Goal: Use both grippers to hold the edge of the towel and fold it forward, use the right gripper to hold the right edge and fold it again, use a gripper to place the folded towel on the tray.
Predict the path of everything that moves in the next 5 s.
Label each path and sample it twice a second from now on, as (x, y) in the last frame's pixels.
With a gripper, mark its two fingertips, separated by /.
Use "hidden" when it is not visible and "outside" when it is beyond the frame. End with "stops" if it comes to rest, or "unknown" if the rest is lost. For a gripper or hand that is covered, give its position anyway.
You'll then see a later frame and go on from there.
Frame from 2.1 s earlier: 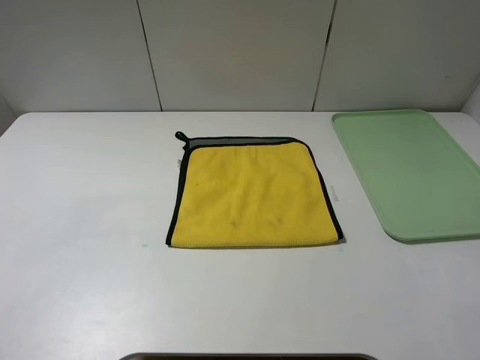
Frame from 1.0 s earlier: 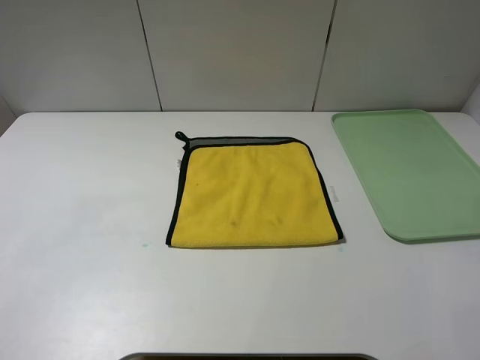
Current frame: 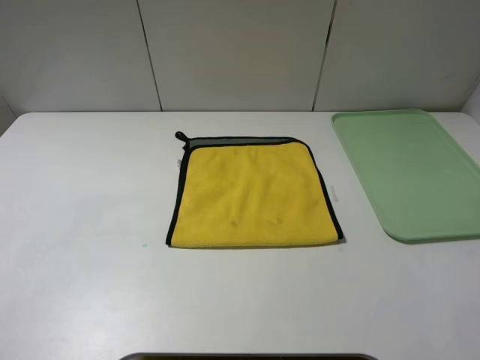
left gripper: outside outside outside outside (91, 167)/(59, 123) (129, 198)/(119, 168) (142, 204)/(135, 176) (151, 219)/(146, 192) (158, 237)/(155, 212) (163, 238)/(158, 215) (163, 238)/(158, 215)
right gripper: outside outside outside outside (374, 108)/(377, 89) (317, 167)/(322, 139) (317, 205)/(317, 179) (320, 223)/(319, 198) (324, 232)/(323, 208) (320, 234)/(320, 210) (326, 255)/(328, 233)

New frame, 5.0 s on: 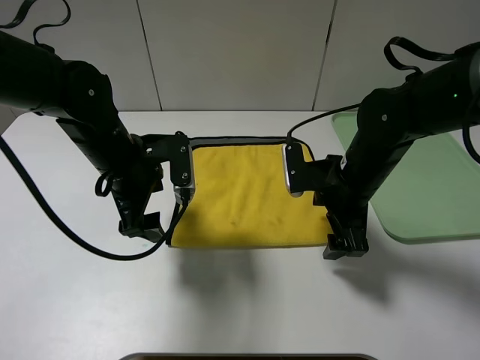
left gripper: (163, 238)/(158, 215) (163, 238)/(159, 214) (169, 237)/(164, 214) (178, 235)/(173, 214) (185, 245)/(180, 225) (187, 261)/(185, 242) (190, 264)/(188, 244) (193, 257)/(191, 240) (195, 249)/(194, 237) (197, 241)/(196, 234) (197, 238)/(197, 233)
right gripper: (327, 257)/(329, 235) (325, 254)/(328, 235) (330, 265)/(331, 247) (334, 273)/(336, 255) (337, 277)/(338, 259) (337, 277)/(338, 259) (336, 277)/(338, 259) (333, 272)/(334, 256) (326, 260)/(327, 248) (320, 247)/(320, 241) (317, 242)/(317, 237)

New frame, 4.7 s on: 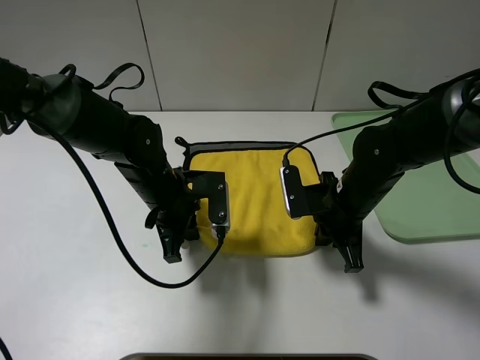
left gripper: (197, 238)/(197, 233) (197, 238)/(197, 233) (194, 242)/(193, 238) (190, 246)/(189, 242) (187, 244)/(186, 240) (185, 232)/(184, 228) (181, 221)/(180, 216) (174, 218)/(172, 213) (169, 218)/(167, 213) (165, 219)/(164, 214) (162, 217)/(161, 212)
right gripper: (317, 243)/(317, 238) (317, 241)/(317, 236) (318, 239)/(318, 234) (319, 234)/(319, 230) (320, 228)/(321, 223) (321, 218)/(322, 214) (324, 209)/(325, 204) (329, 202)/(330, 197) (332, 200)/(333, 196) (334, 204)/(336, 200) (339, 204)/(341, 200)

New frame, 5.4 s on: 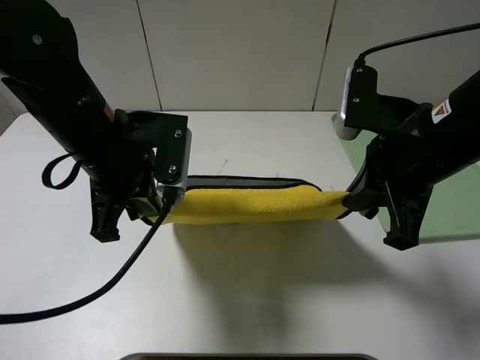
left gripper: (160, 214)/(159, 210) (163, 198)/(162, 193) (167, 185)/(166, 180) (172, 182)/(171, 178) (177, 180)/(177, 176) (183, 179)/(183, 174) (193, 182)/(191, 177) (199, 187)/(195, 179) (205, 192)/(199, 180) outside outside
right gripper: (343, 204)/(345, 200) (344, 198)/(346, 193) (343, 192)/(345, 187) (337, 187)/(338, 182) (330, 182)/(331, 178) (324, 177)/(325, 173) (323, 172)/(323, 167) (321, 177)/(323, 168) (319, 183)/(323, 168) (316, 187)/(328, 168) (313, 189)/(338, 167)

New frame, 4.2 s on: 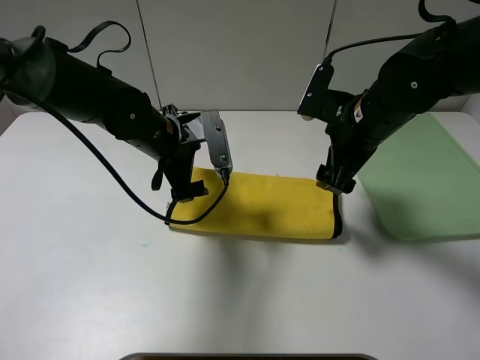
right gripper: (318, 185)/(323, 168) (315, 188)/(332, 168) (312, 190)/(342, 167) (309, 193)/(352, 167) (309, 193)/(353, 166) (308, 193)/(353, 166) (307, 193)/(353, 167) (303, 191)/(355, 171) (297, 183)/(355, 180) (299, 198)/(354, 192) (301, 212)/(352, 205)

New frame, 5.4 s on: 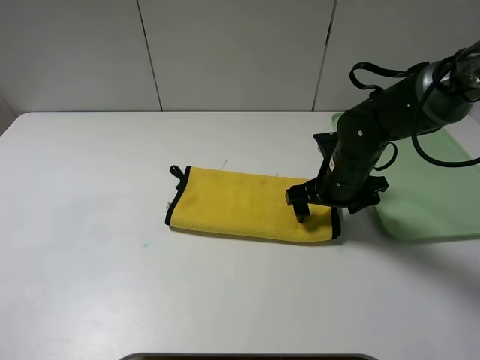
yellow towel with black trim: (254, 206) (259, 206) (266, 206) (284, 191) (314, 169) (311, 175) (300, 184) (296, 184) (292, 184) stops
right gripper: (301, 221)/(351, 213) (315, 218)/(337, 213) (326, 214)/(331, 211) (339, 172)/(343, 169) (359, 136)/(363, 133) (340, 146)/(344, 143) (311, 165)/(316, 162) (289, 178)/(294, 175) (270, 188)/(277, 185) (281, 163)/(311, 148) (291, 139)/(341, 114)

